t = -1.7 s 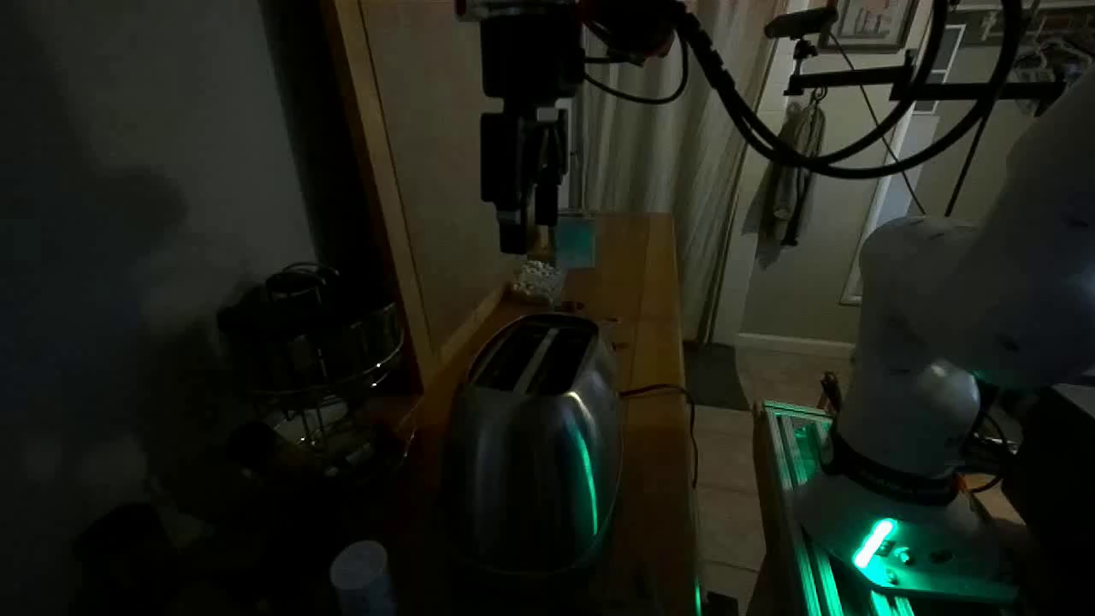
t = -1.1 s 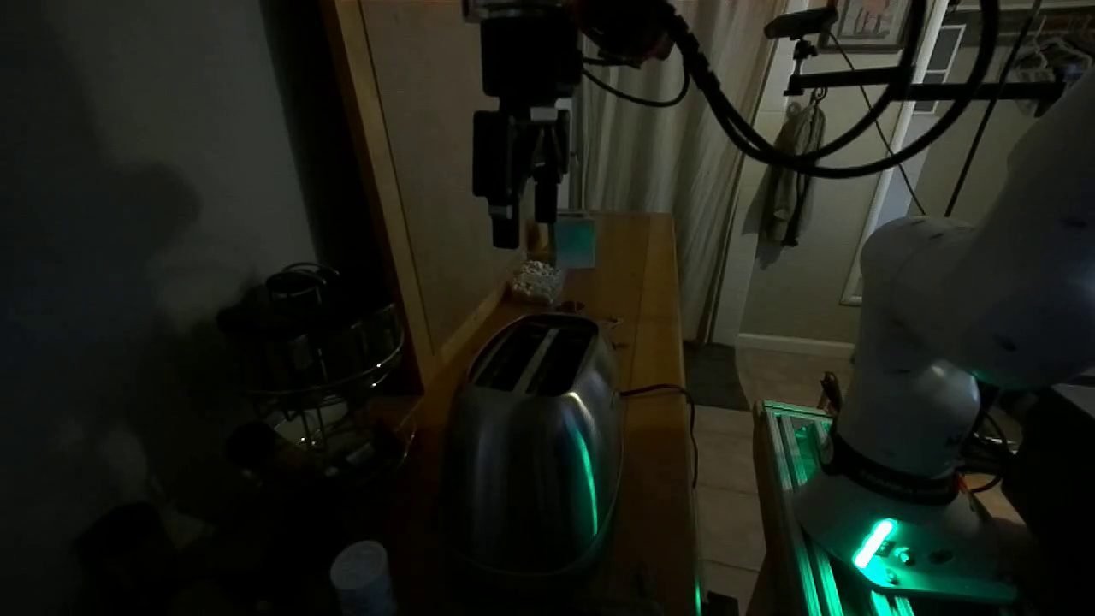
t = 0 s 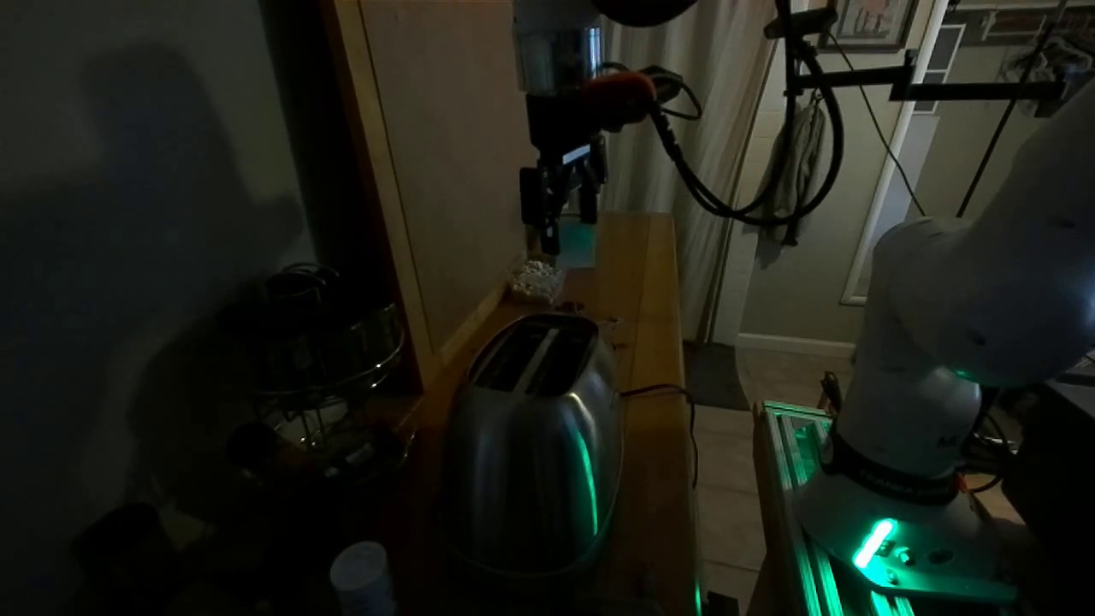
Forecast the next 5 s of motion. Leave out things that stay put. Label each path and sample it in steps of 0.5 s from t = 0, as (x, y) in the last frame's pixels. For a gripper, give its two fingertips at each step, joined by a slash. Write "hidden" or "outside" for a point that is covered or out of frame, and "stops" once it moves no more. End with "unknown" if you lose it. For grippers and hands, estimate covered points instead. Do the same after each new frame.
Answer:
gripper: (588, 220)/(552, 249) (606, 242)/(570, 266) (591, 274)/(563, 298) (598, 303)/(572, 327) (598, 306)/(571, 330) (599, 323)/(570, 345) (586, 341)/(566, 353) (588, 345)/(567, 356) (581, 351)/(578, 353) (583, 349)/(582, 350) (593, 344)/(592, 345)

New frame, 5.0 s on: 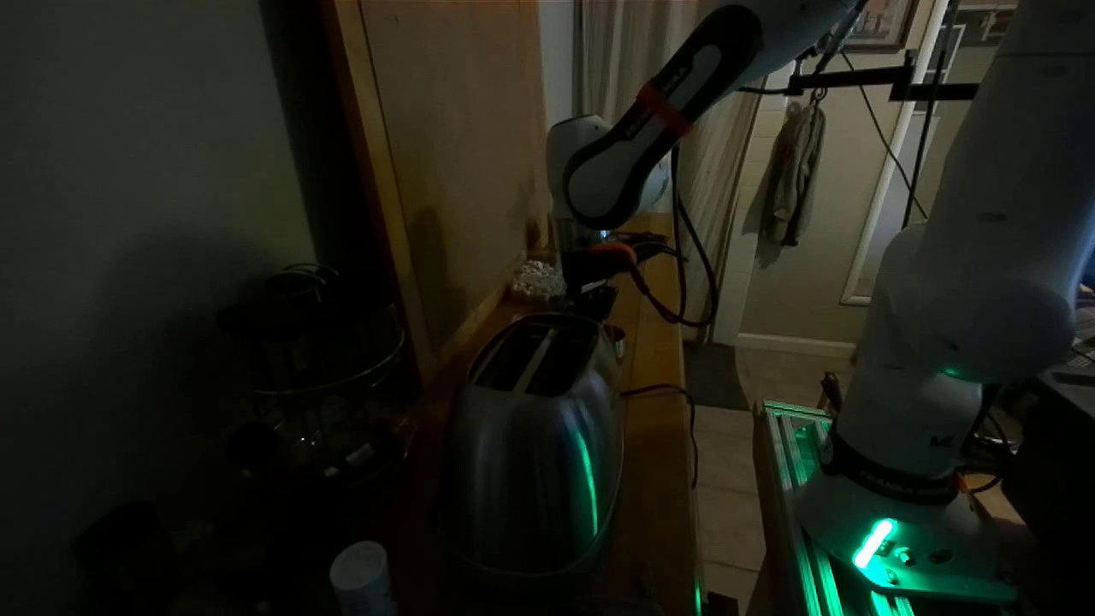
metal measuring cup: (606, 341) (602, 336) (600, 327) (597, 319) (594, 311) (582, 311) (569, 311) (559, 310) (552, 306) stops
gripper: (593, 344)/(592, 345) (589, 339)/(588, 339) (593, 330)/(592, 330) (591, 317)/(591, 317) (583, 311)/(582, 311) (570, 306)/(569, 306) (556, 304)/(555, 304) (547, 309)/(546, 309) (545, 313)/(544, 313) (550, 316)/(539, 317) (557, 309)/(524, 309)

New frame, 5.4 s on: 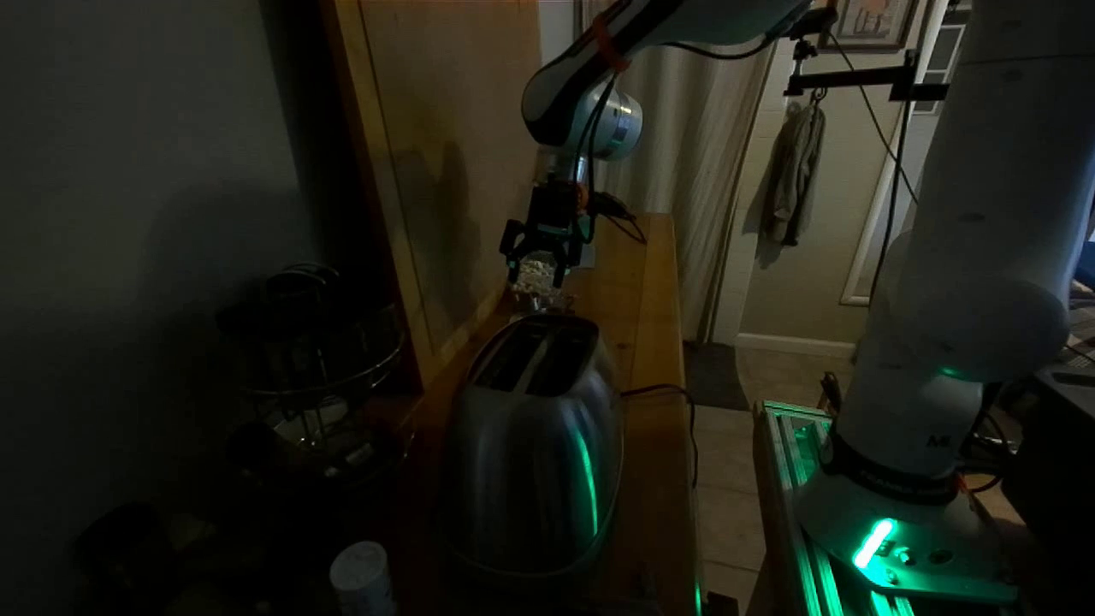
gripper: (556, 286)/(516, 283) (557, 282)/(515, 276) (546, 272)/(503, 258) (538, 277)/(497, 263) (548, 286)/(512, 278) (538, 292)/(523, 289) (544, 293)/(517, 286) (537, 296)/(526, 293) (547, 296)/(518, 289) stops

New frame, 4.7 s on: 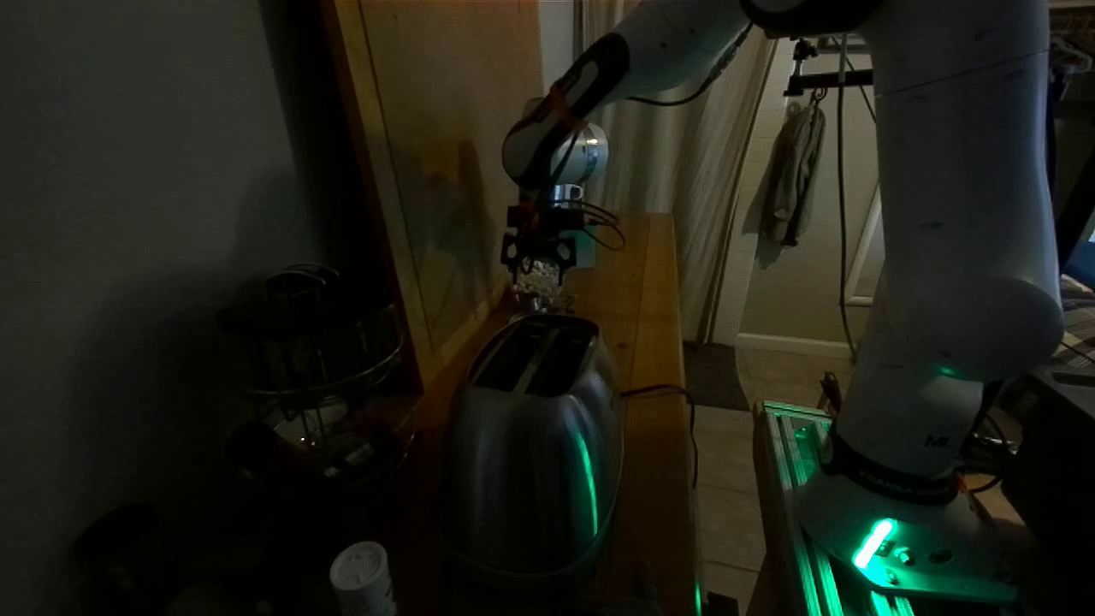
gripper: (559, 282)/(518, 281) (560, 279)/(519, 282) (558, 283)/(522, 294) (542, 285)/(514, 301) (539, 287)/(514, 304) (537, 291)/(513, 309) (528, 291)/(508, 310) (527, 303)/(517, 314) (523, 305)/(519, 310) (519, 303)/(518, 304) (521, 300)/(520, 301)

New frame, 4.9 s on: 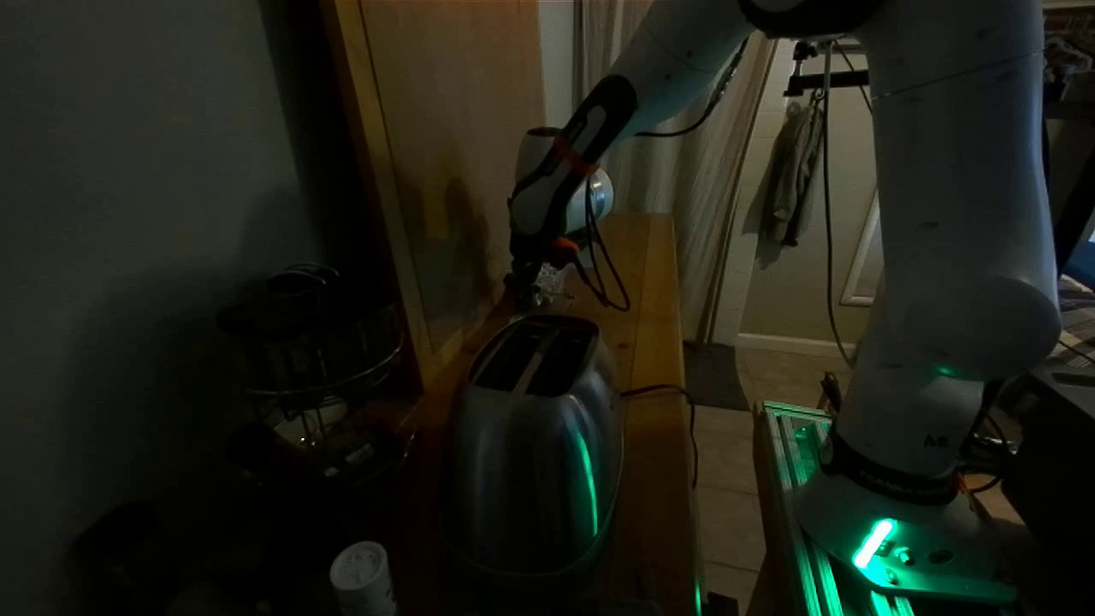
gripper: (520, 301)/(519, 301) (525, 300)/(524, 301) (529, 298)/(528, 299) (537, 296)/(536, 297) (546, 306)/(546, 307) (546, 308)/(546, 309) (542, 309)/(543, 310) (539, 301)/(539, 302) (542, 305)/(542, 306) stops

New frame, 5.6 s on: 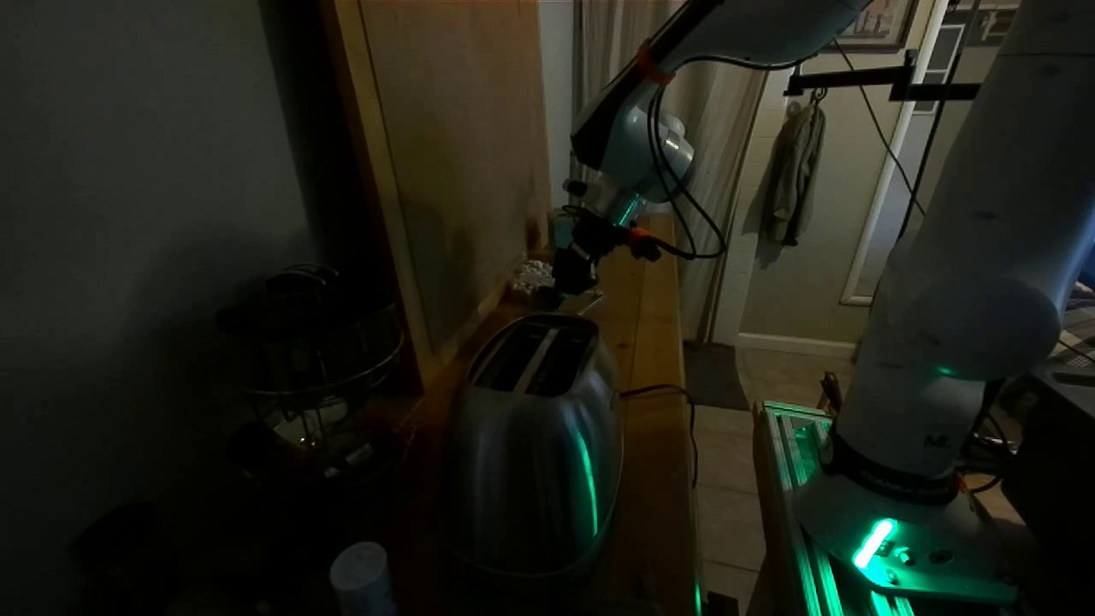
metal measuring cup: (554, 301) (558, 303) (559, 304) (563, 305) (566, 305) (570, 306) (573, 307) (575, 308) (579, 309) stops
gripper: (552, 306)/(553, 307) (554, 310)/(555, 311) (559, 317)/(560, 318) (561, 315)/(562, 316) (568, 313)/(569, 314) (570, 312)/(571, 313) (576, 319)/(577, 320) (578, 318)/(579, 319) (586, 317)/(587, 318) (592, 324)/(594, 325) (593, 324)/(595, 325)

